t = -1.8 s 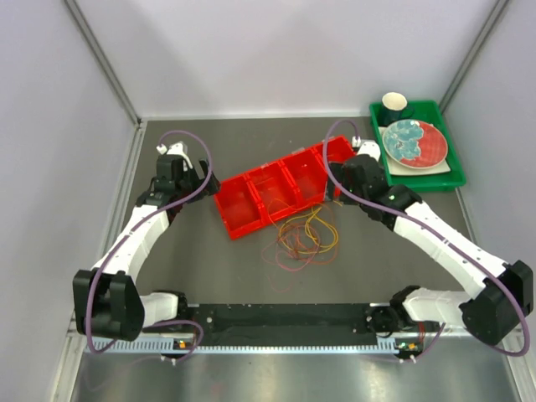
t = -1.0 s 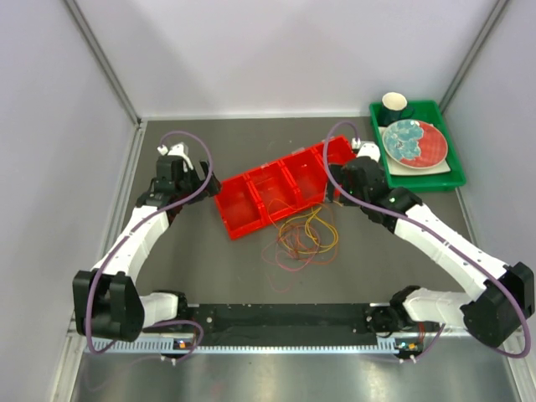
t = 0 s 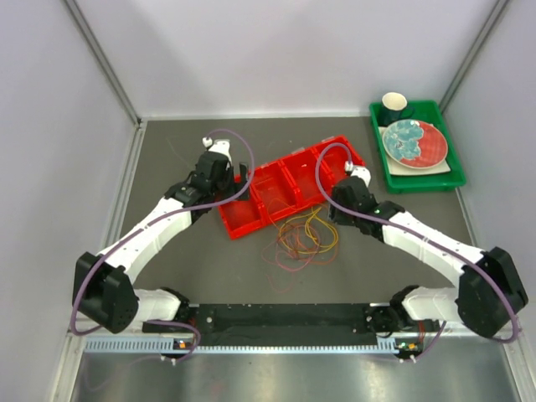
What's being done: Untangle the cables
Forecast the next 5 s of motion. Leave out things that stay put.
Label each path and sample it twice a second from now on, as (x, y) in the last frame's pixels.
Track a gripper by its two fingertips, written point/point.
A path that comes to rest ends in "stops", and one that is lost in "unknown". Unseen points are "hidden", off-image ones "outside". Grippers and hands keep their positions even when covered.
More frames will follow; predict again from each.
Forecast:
orange cable: (301, 237) (301, 237) (301, 237) (301, 237) (301, 237) (307, 226) (319, 197) (331, 167) (332, 153) (332, 157) (332, 159)
robot's left gripper: (219, 190)/(247, 190) (219, 190)/(247, 190) (218, 190)/(246, 189) (217, 190)/(245, 190) (217, 190)/(245, 190) (218, 191)/(245, 190) (232, 189)/(258, 188) (255, 186)/(277, 188) (296, 200)/(315, 206) (316, 200)/(331, 206) (326, 193)/(326, 193)
robot's right gripper: (330, 213)/(344, 214) (326, 205)/(334, 205) (330, 199)/(332, 199) (329, 209)/(334, 208) (327, 207)/(330, 207) (343, 189)/(343, 189) (361, 133)/(362, 133) (362, 95)/(363, 95) (357, 86)/(358, 86) (356, 96)/(357, 96) (359, 99)/(360, 99)

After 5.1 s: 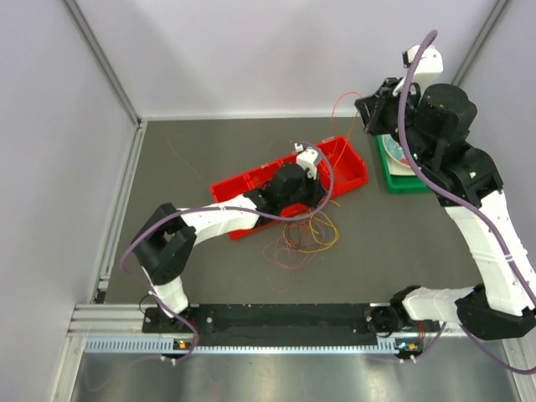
orange cable: (332, 159) (320, 162) (307, 144) (291, 121) (287, 143) (278, 164) (272, 178) (268, 181) (262, 184) stops
robot's left gripper: (326, 192)/(326, 192) (310, 165)/(310, 165) (282, 118)/(282, 118) (279, 85)/(279, 85) (281, 130)/(281, 130) (277, 147)/(277, 147) (269, 158)/(273, 158) (252, 167)/(270, 165) (235, 160)/(253, 155) (225, 168)/(243, 163) (225, 182)/(240, 181)
robot's right gripper: (359, 100)/(359, 100) (364, 117)/(364, 117) (358, 120)/(358, 120) (336, 112)/(336, 112) (307, 120)/(307, 120) (293, 144)/(293, 144) (286, 160)/(286, 160) (280, 164)/(281, 164) (271, 166)/(275, 167) (270, 166)/(282, 167) (285, 160)/(299, 161)

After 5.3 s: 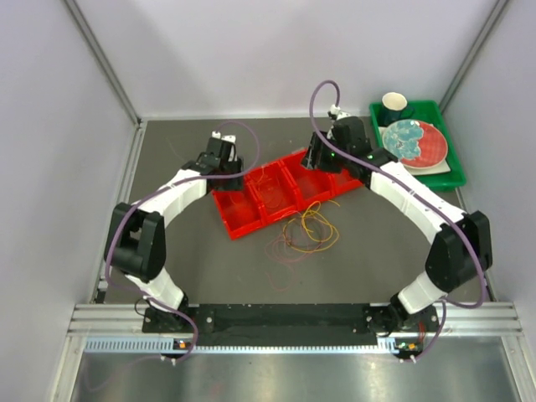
red compartment bin: (289, 187) (289, 187) (289, 187) (289, 187) (288, 187) (288, 187) (288, 187) (288, 187) (288, 187) (278, 171) (273, 163)
orange cable: (260, 186) (263, 183) (266, 180) (269, 181) (269, 186) (268, 186) (268, 185) (268, 185) (269, 184) (258, 171) (254, 163)
robot's left gripper: (229, 187)/(242, 187) (235, 183)/(235, 183) (261, 162)/(261, 162) (267, 164)/(267, 164) (263, 186)/(269, 185) (258, 177)/(271, 176) (243, 176)/(257, 174) (247, 189)/(261, 184) (248, 188)/(251, 187) (236, 178)/(240, 176) (233, 162)/(237, 161)
robot's right gripper: (302, 163)/(316, 165) (305, 164)/(319, 165) (312, 168)/(327, 170) (315, 171)/(330, 173) (315, 174)/(329, 176) (314, 174)/(329, 176) (319, 186)/(334, 188) (319, 186)/(334, 188) (319, 185)/(334, 187) (319, 185)/(334, 187) (322, 193)/(337, 196)

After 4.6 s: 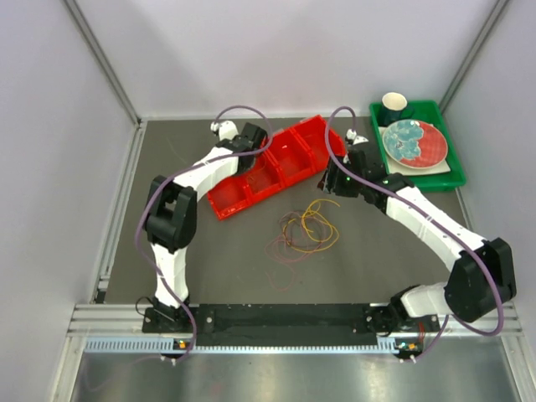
yellow cable: (313, 227) (313, 227) (313, 227) (313, 227) (312, 228) (311, 228) (313, 194) (320, 160) (316, 176) (316, 182) (315, 183)
dark brown cable: (301, 230) (301, 230) (301, 230) (301, 230) (301, 230) (301, 230) (301, 223) (301, 217) stops
robot's left gripper: (233, 170)/(236, 168) (230, 163)/(240, 160) (212, 157)/(230, 150) (213, 163)/(231, 156) (220, 166)/(238, 160) (224, 166)/(242, 161) (232, 172)/(250, 167) (261, 180)/(278, 178) (274, 167)/(293, 169) (291, 159)/(306, 164) (303, 172)/(316, 179)
robot's right gripper: (320, 186)/(335, 188) (320, 194)/(336, 196) (307, 196)/(317, 198) (305, 196)/(320, 199) (306, 199)/(322, 202) (308, 202)/(315, 203) (311, 191)/(311, 191) (324, 126)/(324, 126) (321, 139)/(321, 139) (316, 149)/(316, 149) (315, 149)/(315, 149)

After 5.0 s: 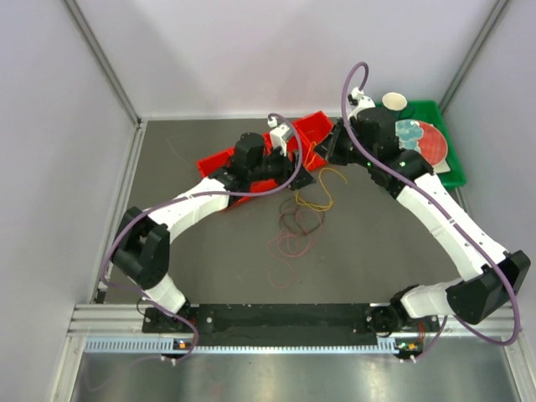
yellow cable: (315, 183) (310, 171) (297, 152) (253, 119) (231, 104) (232, 103) (226, 100) (218, 98) (217, 130) (218, 157) (217, 170)
robot's left gripper: (304, 173)/(315, 179) (302, 168)/(302, 168) (286, 132)/(286, 132) (235, 84)/(235, 84) (217, 57)/(217, 57) (217, 82)/(217, 82) (209, 70)/(209, 70) (200, 63)/(200, 63) (204, 95)/(204, 95) (209, 127)/(209, 127) (204, 145)/(204, 145)
robot's right gripper: (315, 149)/(315, 149) (304, 148)/(327, 151) (337, 136)/(366, 143) (342, 152)/(370, 160) (332, 155)/(360, 163) (331, 156)/(358, 163) (327, 156)/(354, 163) (326, 155)/(353, 163) (325, 159)/(351, 166) stops

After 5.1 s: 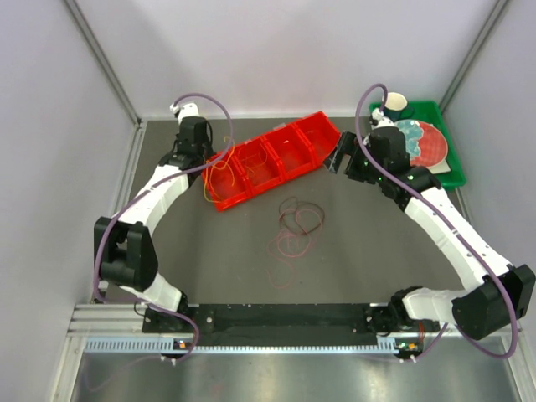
yellow cable: (217, 172) (216, 185) (216, 178) (220, 173) (220, 170) (222, 172) (223, 180) stops
robot's left gripper: (202, 148)/(202, 148) (199, 164)/(199, 164) (207, 144)/(207, 144) (217, 131)/(217, 131) (217, 154)/(217, 154) (221, 161)/(221, 161) (218, 175)/(225, 173) (213, 166)/(221, 163) (210, 155)/(223, 152) (215, 161)/(223, 159) (219, 163)/(219, 163)
robot's right gripper: (325, 162)/(351, 169) (322, 164)/(347, 171) (321, 167)/(346, 175) (321, 171)/(346, 178) (321, 171)/(346, 178) (321, 171)/(345, 178) (320, 171)/(344, 178) (319, 172)/(343, 179) (317, 183)/(342, 189) (315, 190)/(339, 195) (315, 190)/(340, 195)

